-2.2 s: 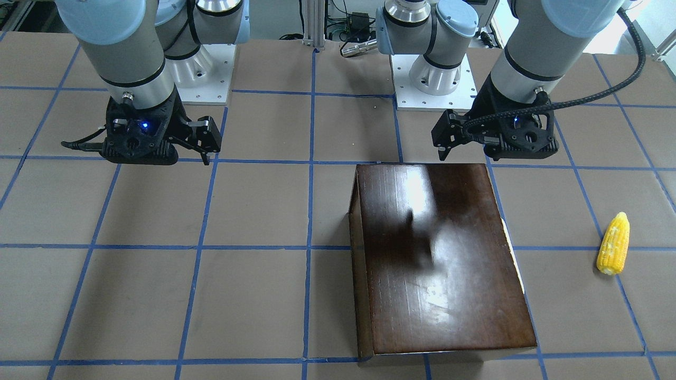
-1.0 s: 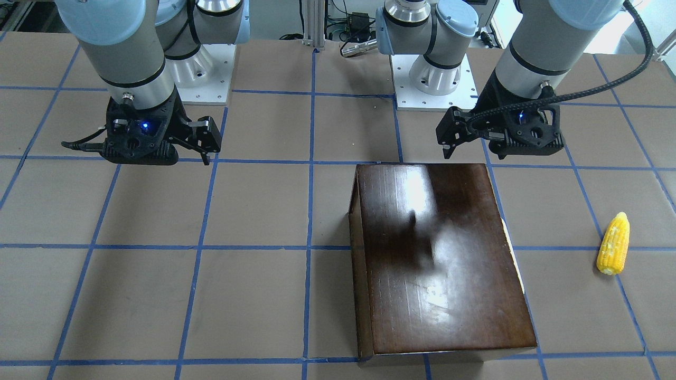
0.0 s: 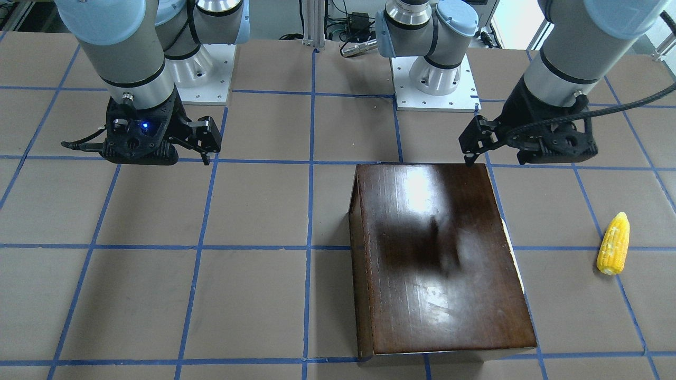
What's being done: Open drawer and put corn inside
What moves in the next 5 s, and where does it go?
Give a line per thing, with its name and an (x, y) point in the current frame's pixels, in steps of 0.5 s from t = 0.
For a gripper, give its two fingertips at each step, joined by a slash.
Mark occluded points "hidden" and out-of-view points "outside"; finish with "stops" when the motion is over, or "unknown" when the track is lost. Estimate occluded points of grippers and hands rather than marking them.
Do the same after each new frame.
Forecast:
wooden drawer with white handle: (444, 253) (444, 253) (444, 253) (444, 253) (444, 253) (444, 253) (444, 253) (447, 253) (451, 253) (454, 253) (464, 253)
robot's left gripper: (516, 162)/(467, 163) (579, 173)/(531, 174) (606, 201)/(560, 198) (583, 235)/(542, 229) (563, 255)/(527, 248) (548, 264)/(515, 257) (537, 269)/(506, 261) (532, 271)/(502, 263) (537, 271)/(506, 264) (546, 270)/(514, 263) (557, 269)/(526, 263)

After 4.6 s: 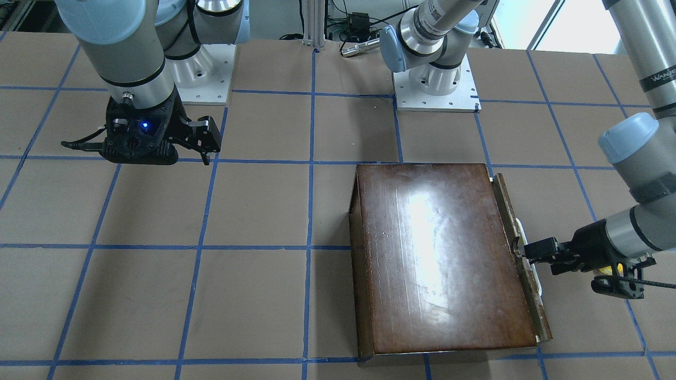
wooden drawer with white handle: (455, 253) (467, 253) (478, 253) (489, 253) (498, 253) (505, 253) (511, 253) stops
robot's left gripper: (548, 270)/(517, 264) (559, 269)/(528, 262) (572, 268)/(542, 261) (582, 268)/(550, 260) (593, 267)/(561, 258) (604, 267)/(571, 257) (623, 258)/(588, 249) (666, 253)/(627, 240) (672, 257)/(631, 238) (646, 253)/(609, 233) (632, 254)/(598, 235)

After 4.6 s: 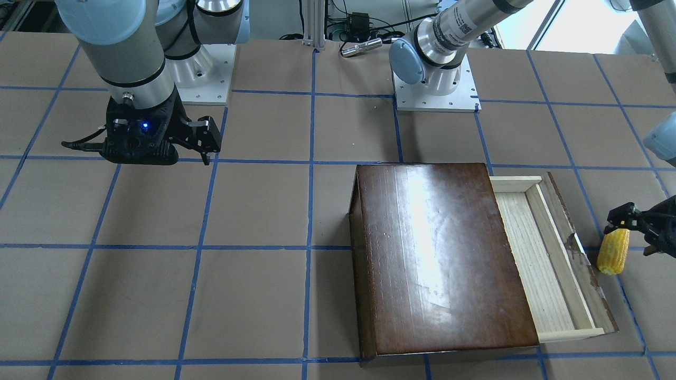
yellow corn cob: (614, 244) (621, 244) (628, 244) (644, 242) (663, 238) (611, 239) (566, 250) (555, 254) (550, 257) stops
robot's left gripper: (643, 252)/(606, 232) (629, 255)/(596, 235) (622, 248)/(607, 239) (658, 250)/(640, 241) (673, 242)/(658, 237) (616, 240)/(603, 239) (560, 251)/(550, 252) (553, 260)/(539, 261) (567, 258)/(532, 259) (588, 240)/(546, 240) (562, 210)/(511, 210)

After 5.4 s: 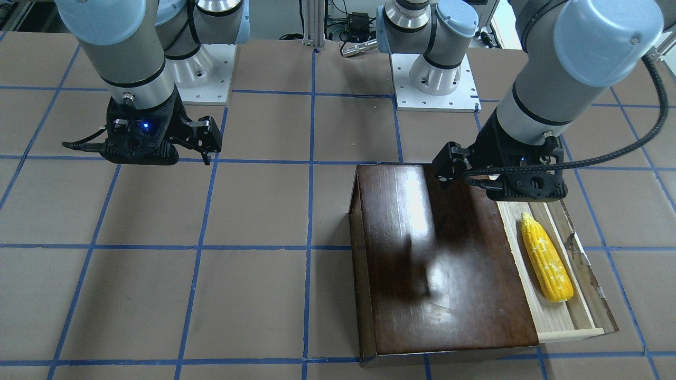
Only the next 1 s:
robot's left gripper: (497, 187)/(445, 186) (478, 168)/(429, 168) (480, 166)/(432, 166)

